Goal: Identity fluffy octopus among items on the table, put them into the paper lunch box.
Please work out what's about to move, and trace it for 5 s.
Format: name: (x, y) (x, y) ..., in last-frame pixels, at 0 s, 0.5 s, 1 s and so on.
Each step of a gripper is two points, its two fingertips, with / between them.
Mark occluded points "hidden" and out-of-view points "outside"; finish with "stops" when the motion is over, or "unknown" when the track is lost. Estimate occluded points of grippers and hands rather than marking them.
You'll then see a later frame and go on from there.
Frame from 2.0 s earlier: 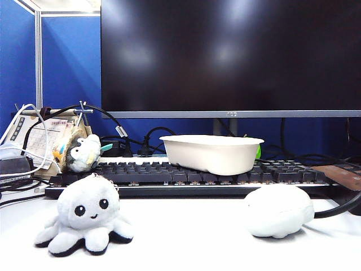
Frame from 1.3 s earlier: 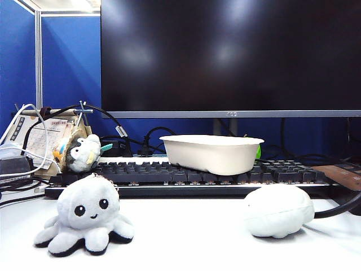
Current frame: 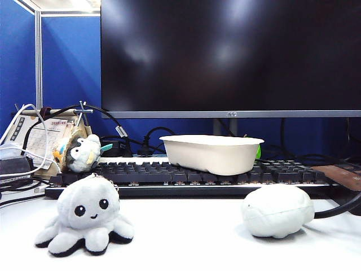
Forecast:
robot's left gripper: outside outside outside outside outside outside (7, 120)/(15, 113) (74, 82)/(80, 72) (66, 123)/(73, 116) (64, 159)/(73, 152) (62, 162)/(106, 129)
robot's right gripper: outside outside outside outside outside outside outside/(308, 2) stops

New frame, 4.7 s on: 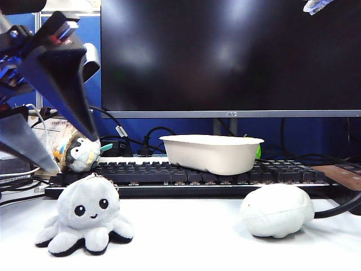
fluffy white octopus plush: (85, 216) (85, 216) (85, 216) (96, 216) (108, 216) (116, 214) (117, 213) (138, 189) (173, 137) (191, 102) (202, 91)
robot's left gripper: (52, 168)/(90, 140) (72, 156)/(113, 123) (52, 192)/(100, 161) (81, 187)/(127, 168) (65, 223)/(118, 216) (78, 224)/(130, 216) (98, 217)/(120, 214) (117, 200)/(139, 194) (158, 145)/(175, 137) (179, 102)/(194, 95) (190, 117)/(205, 113)

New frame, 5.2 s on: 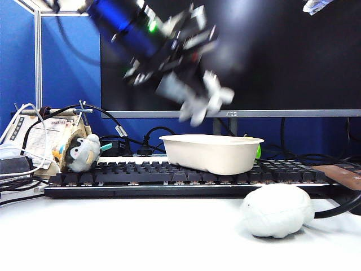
fluffy white octopus plush: (205, 98) (214, 94) (203, 112) (205, 124) (206, 128) (203, 144) stops
robot's left gripper: (194, 105)/(208, 102) (206, 98)/(220, 94) (193, 116)/(207, 115) (196, 132)/(209, 132) (195, 132)/(209, 132) (192, 132)/(213, 131) (192, 132)/(214, 131) (195, 133)/(218, 131) (195, 127)/(218, 125) (188, 102)/(211, 98) (168, 57)/(194, 46)
robot's right gripper: outside/(308, 2) outside/(308, 2) outside/(308, 2) outside/(308, 3) (305, 10)/(309, 16) (294, 5)/(298, 11) (294, 5)/(298, 11) (292, 4)/(296, 10) (287, 1)/(291, 6) (288, 20)/(291, 25) (284, 17)/(288, 22)

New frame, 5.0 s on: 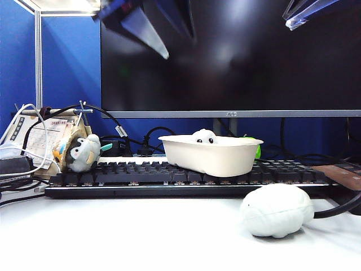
robot's left gripper: (168, 56)/(194, 45) (150, 39)/(176, 23) outside outside outside (197, 12)/(217, 16) (206, 38)/(226, 44) (206, 38)/(225, 44) (206, 38)/(226, 44) (202, 26)/(222, 32) outside
robot's right gripper: (284, 17)/(288, 22) outside outside outside outside outside outside outside stops

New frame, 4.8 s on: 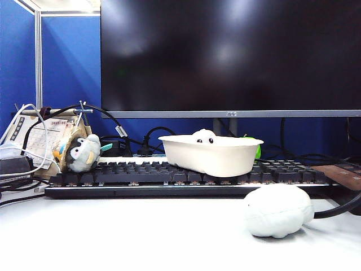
robot's left gripper: outside outside outside outside outside outside (20, 0)/outside (29, 33)/(45, 9) (29, 26)/(45, 1) outside/(9, 16) outside

